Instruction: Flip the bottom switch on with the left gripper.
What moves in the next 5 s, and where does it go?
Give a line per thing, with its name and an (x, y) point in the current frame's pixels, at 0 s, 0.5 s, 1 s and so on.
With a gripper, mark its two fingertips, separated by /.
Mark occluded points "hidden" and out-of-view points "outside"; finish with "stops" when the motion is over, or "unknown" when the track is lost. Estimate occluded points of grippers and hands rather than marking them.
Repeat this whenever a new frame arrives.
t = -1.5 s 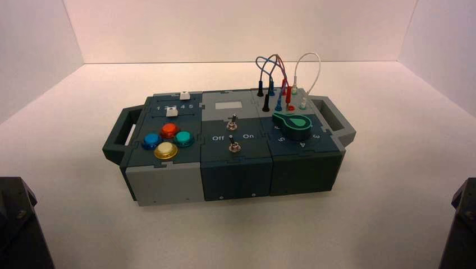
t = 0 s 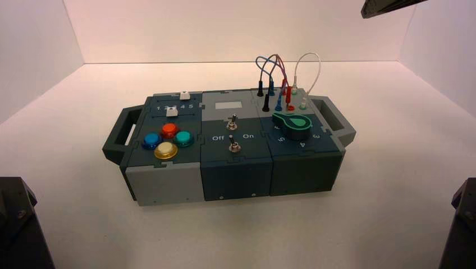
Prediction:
left gripper: outside (129, 23)/(133, 21) (142, 33)/(146, 30) (155, 42)/(159, 40) (158, 66)/(163, 64) (171, 81)/(176, 79) (194, 108)/(198, 107) (209, 128)/(213, 127) (215, 138)/(219, 137) (220, 145)/(224, 144) (226, 152)/(230, 151)
right gripper: (361, 15)/(365, 19) (358, 19)/(361, 22) (348, 50)/(351, 52) (338, 81)/(341, 83) (331, 103)/(335, 105) (325, 115)/(330, 117) (323, 116)/(327, 118) stops

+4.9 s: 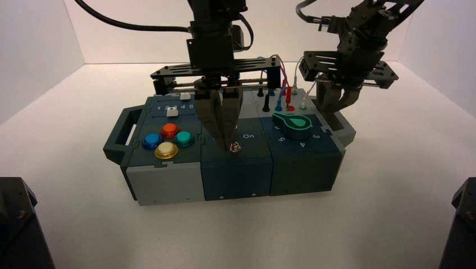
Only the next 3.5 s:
left gripper: (225, 151)/(228, 150) (225, 157)/(229, 157) (210, 155)/(214, 155) (214, 152)/(218, 151) (218, 149)/(222, 148) (223, 147)/(227, 147) (228, 147)/(233, 147) (234, 147)/(238, 147)

